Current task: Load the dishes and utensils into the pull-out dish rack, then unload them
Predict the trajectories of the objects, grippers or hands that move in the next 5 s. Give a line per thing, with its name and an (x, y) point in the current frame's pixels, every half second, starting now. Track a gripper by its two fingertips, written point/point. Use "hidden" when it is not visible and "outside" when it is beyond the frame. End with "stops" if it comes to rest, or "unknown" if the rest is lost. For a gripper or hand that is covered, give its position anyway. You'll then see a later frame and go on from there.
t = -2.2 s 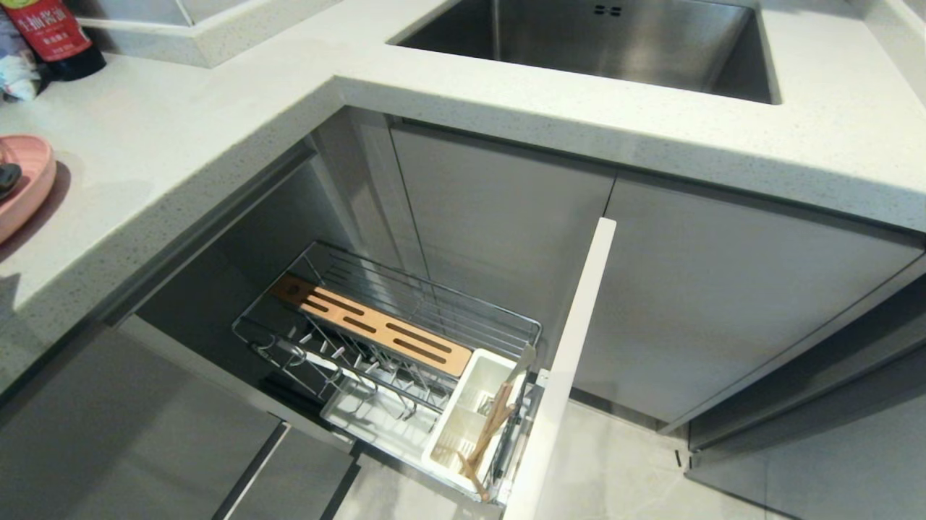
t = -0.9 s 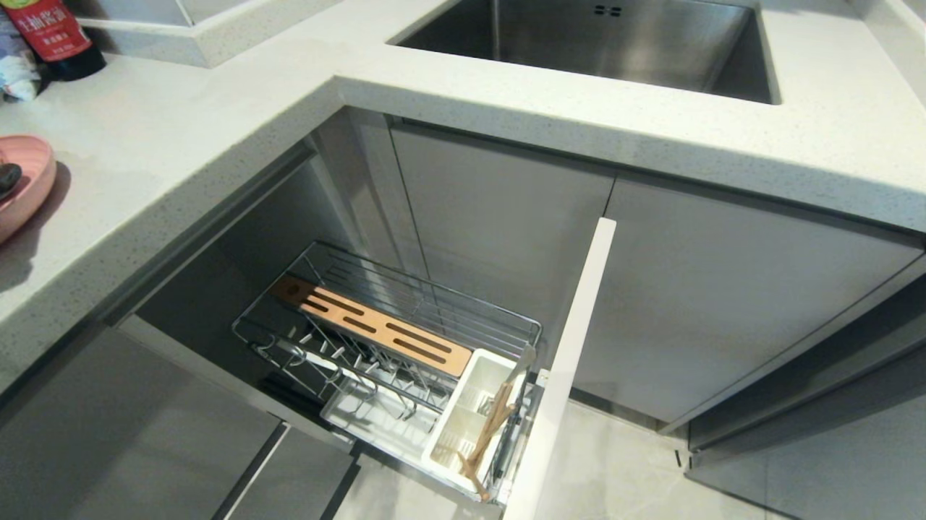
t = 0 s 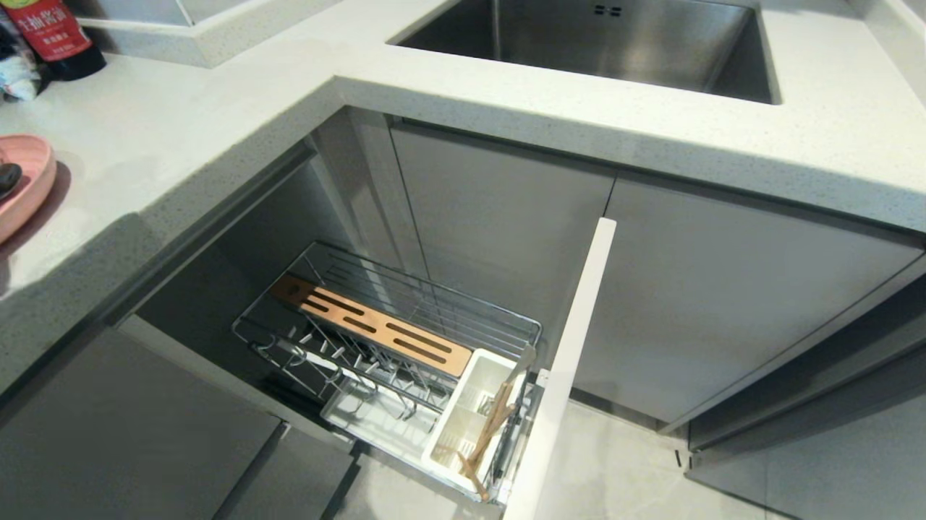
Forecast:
pull-out dish rack with gray front: (431, 376) (431, 376) (431, 376) (431, 376) (431, 376) (425, 373) (414, 369) (395, 359) (371, 345) (346, 331) (319, 317)
robot's left gripper: outside (276, 217)/(277, 216) (424, 373)/(426, 373) (486, 482)/(489, 482) (538, 504)/(540, 504) outside (538, 502)/(540, 502) (490, 443)/(492, 443) (447, 393)/(449, 393) (378, 333)/(380, 333) (317, 296)/(318, 296)

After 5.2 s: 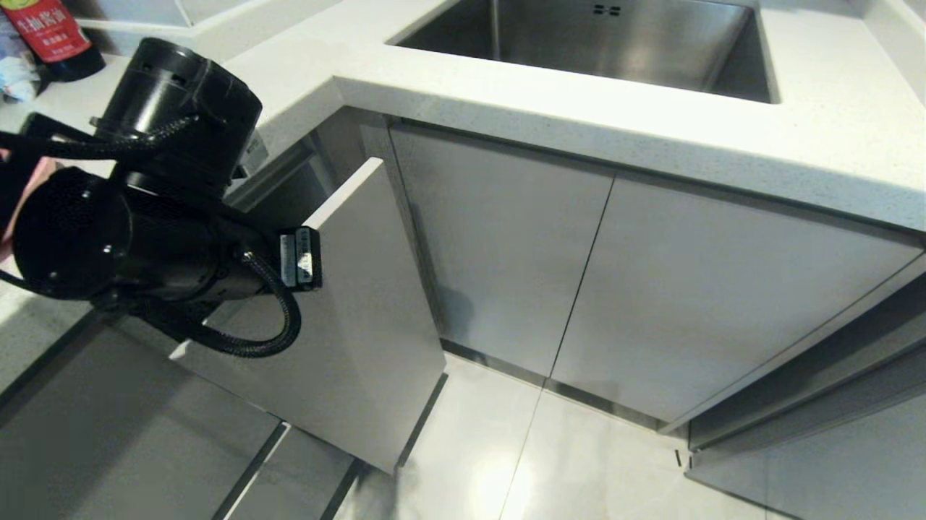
pull-out dish rack with gray front: (308, 312) (278, 298) (270, 294) stops
robot's left gripper: (296, 276)/(297, 276) (257, 251)/(259, 251) (256, 255)/(258, 255) (264, 250)/(266, 250) (173, 175)/(175, 175) outside outside outside outside outside outside

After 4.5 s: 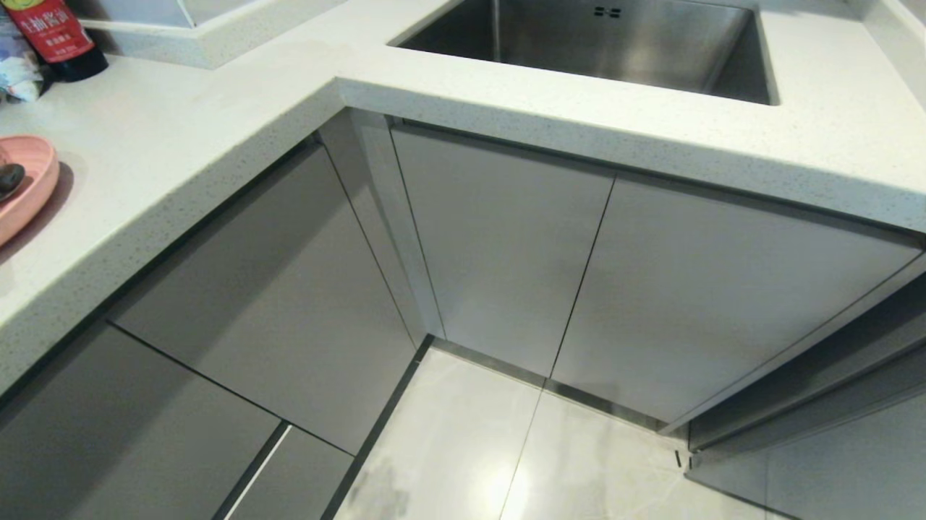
pull-out dish rack with gray front: (268, 293) (268, 293) (268, 293) (296, 315) (317, 337) (334, 362) (345, 382) (353, 395) (357, 403) stops

